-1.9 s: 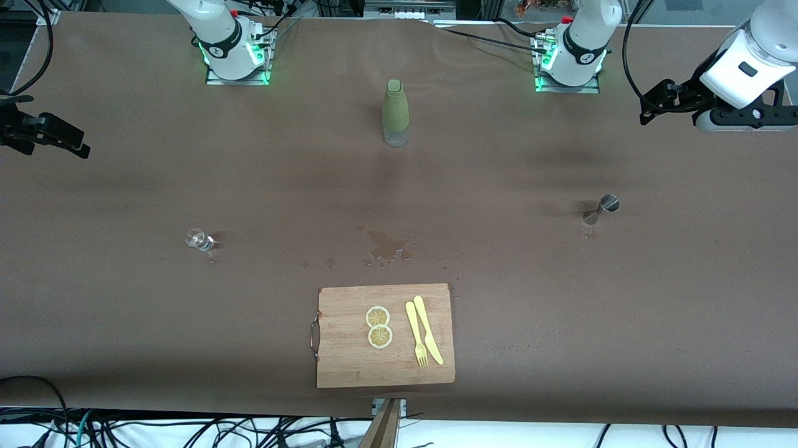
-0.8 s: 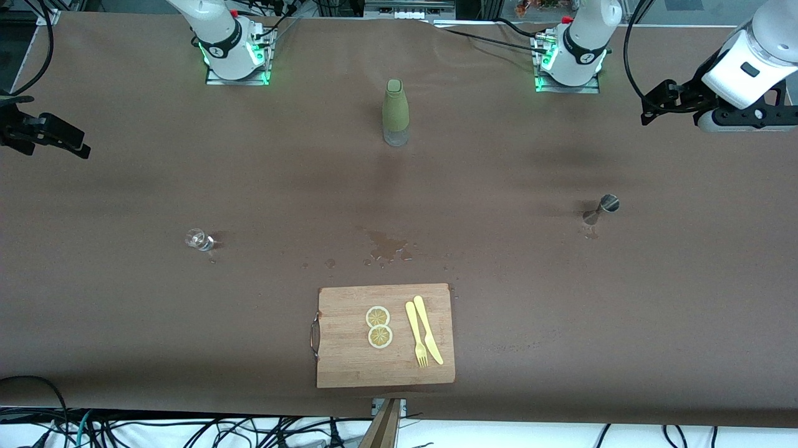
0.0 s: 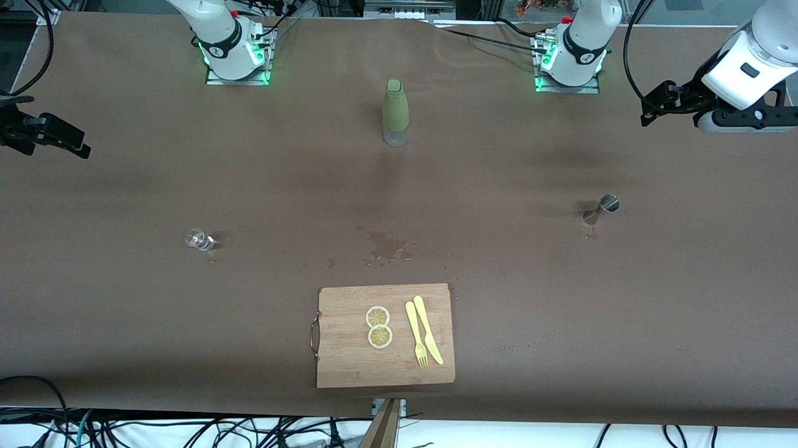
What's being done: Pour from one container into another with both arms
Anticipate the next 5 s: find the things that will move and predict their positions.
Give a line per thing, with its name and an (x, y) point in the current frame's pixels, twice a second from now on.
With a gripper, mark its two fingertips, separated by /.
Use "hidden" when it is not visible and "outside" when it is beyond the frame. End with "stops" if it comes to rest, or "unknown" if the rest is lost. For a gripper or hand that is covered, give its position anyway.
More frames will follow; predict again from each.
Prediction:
robot's left gripper: (644, 121)/(692, 121) (649, 125)/(697, 126) (653, 129)/(701, 129) (653, 130)/(700, 130) (657, 130)/(705, 132) (659, 130)/(707, 132) (670, 127)/(717, 138) (686, 135)/(725, 158) (702, 153)/(725, 187) (683, 175)/(697, 212) (659, 190)/(668, 226)
robot's right gripper: (33, 150)/(85, 154) (33, 150)/(85, 154) (33, 150)/(85, 154) (36, 150)/(87, 153) (52, 163)/(102, 160) (72, 181)/(117, 164) (82, 194)/(116, 167) (92, 210)/(111, 177) (116, 227)/(123, 190) (140, 239)/(143, 202) (162, 242)/(164, 208)

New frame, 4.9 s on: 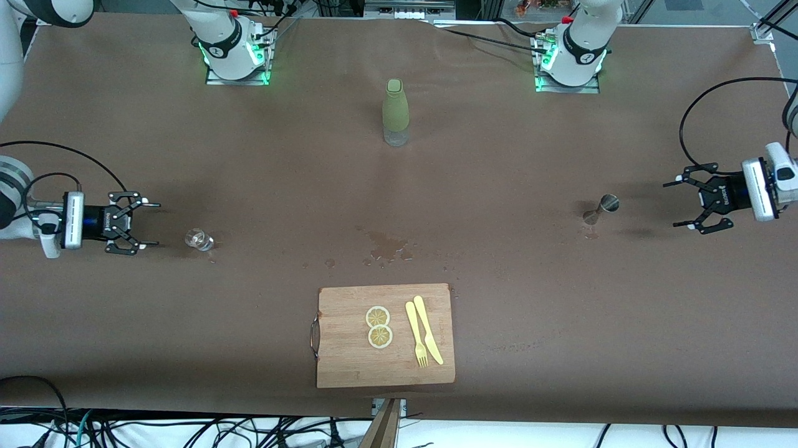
small clear glass cup: (199, 240) (199, 240) (199, 240) (199, 240) (199, 240) (199, 240) (199, 240) (199, 243) (203, 247) (207, 250) (238, 250)
robot's left gripper: (663, 188)/(673, 224) (650, 191)/(657, 225) (637, 191)/(642, 223) (618, 194)/(623, 225) (607, 198)/(613, 229) (596, 200)/(601, 231) (588, 201)/(593, 232) (586, 200)/(591, 232) (582, 202)/(586, 230) (578, 208)/(580, 224) (577, 213)/(577, 216)
robot's right gripper: (158, 241)/(160, 207) (172, 243)/(173, 209) (180, 250)/(183, 217) (193, 258)/(195, 226) (200, 260)/(201, 228) (202, 259)/(203, 229) (204, 259)/(205, 229) (207, 254)/(208, 233) (212, 254)/(212, 237) (217, 258)/(217, 240) (249, 258)/(248, 239)

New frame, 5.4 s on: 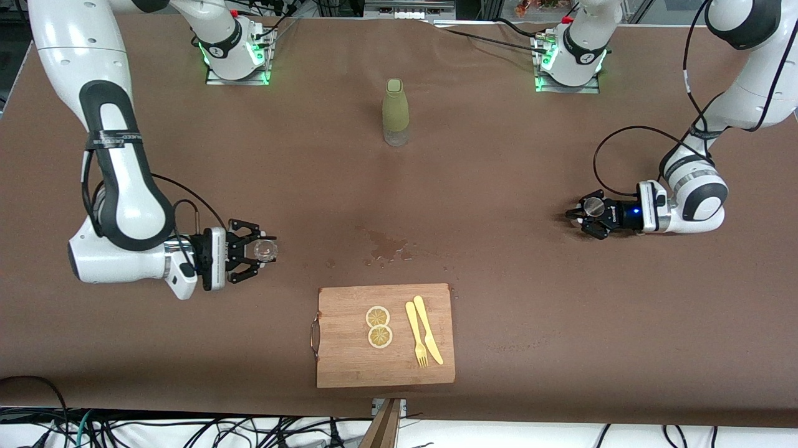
small clear glass cup: (266, 250) (286, 250) (308, 249) (339, 240) (360, 234) (378, 228) (392, 225) (401, 225) (405, 225) stops
metal jigger: (587, 213) (532, 222) (479, 228) (443, 228) (431, 236) (421, 241) (412, 243) (405, 241) stops
robot's left gripper: (566, 214)/(567, 217) (519, 227)/(519, 230) (463, 231)/(463, 234) (429, 232)/(430, 235) (419, 242)/(419, 245) (402, 245)/(403, 248) (398, 248)/(398, 251) (388, 242)/(388, 245) stops
robot's right gripper: (272, 258)/(273, 239) (293, 260)/(295, 241) (310, 256)/(313, 237) (335, 247)/(340, 228) (355, 238)/(361, 221) (368, 235)/(376, 218) (379, 230)/(387, 214) stops

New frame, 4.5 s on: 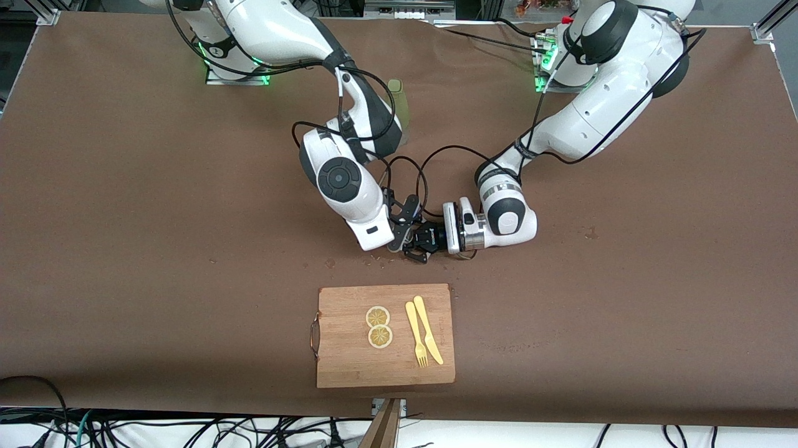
small clear glass cup: (408, 224) (409, 224) (409, 224) (401, 230) (393, 235) (345, 250) (284, 254) (251, 247) (228, 238) (205, 229) (202, 233)
metal jigger: (403, 240) (403, 240) (403, 240) (403, 240) (403, 240) (404, 242) (432, 252) (489, 251) (551, 246) (613, 242) (614, 237)
robot's left gripper: (387, 242)/(387, 246) (387, 242)/(387, 246) (387, 242)/(387, 246) (387, 242)/(387, 246) (387, 242)/(387, 246) (387, 244)/(388, 248) (408, 259)/(409, 262) (477, 259)/(478, 263) (551, 248)/(552, 252) (592, 245)/(593, 248) (599, 240)/(600, 243)
robot's right gripper: (379, 235)/(387, 218) (380, 235)/(388, 218) (380, 235)/(388, 218) (381, 238)/(389, 221) (378, 243)/(388, 227) (345, 260)/(353, 242) (291, 262)/(295, 242) (248, 261)/(250, 241) (221, 249)/(222, 230) (214, 238)/(215, 220) (214, 238)/(215, 221)

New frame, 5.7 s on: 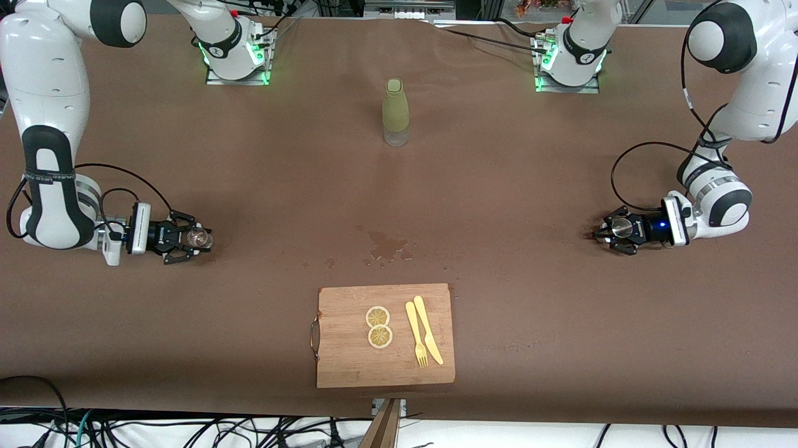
robot's left gripper: (592, 234)/(593, 237) (592, 234)/(592, 237) (590, 233)/(592, 238) (592, 228)/(595, 242) (599, 219)/(608, 251) (632, 209)/(639, 241) (687, 192)/(695, 228) (717, 185)/(732, 221) (696, 171)/(723, 196) (659, 160)/(703, 169) (680, 146)/(733, 151)
robot's right gripper: (209, 249)/(210, 232) (209, 251)/(211, 234) (203, 258)/(207, 227) (182, 251)/(185, 220) (144, 239)/(147, 205) (119, 227)/(126, 192) (126, 224)/(142, 189) (140, 206)/(172, 177) (145, 180)/(189, 165) (108, 150)/(159, 149) (54, 140)/(105, 147)

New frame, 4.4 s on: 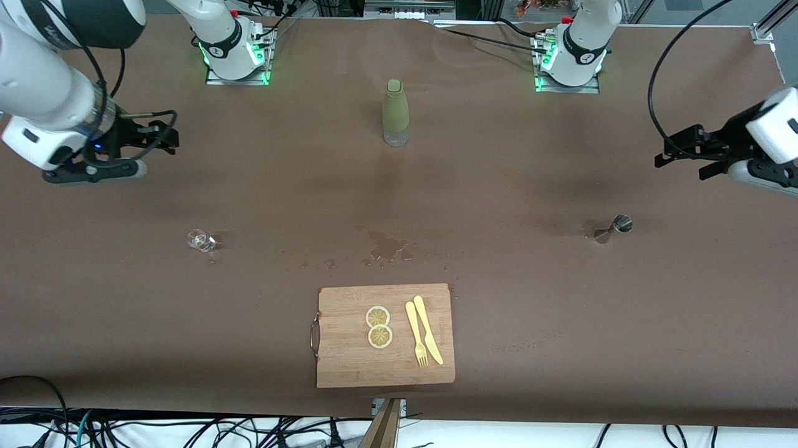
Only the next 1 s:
robot's left gripper: (658, 162)/(699, 172) (680, 147)/(733, 153) (679, 142)/(727, 145)
robot's right gripper: (117, 154)/(167, 150) (58, 140)/(109, 147) (40, 143)/(91, 151)

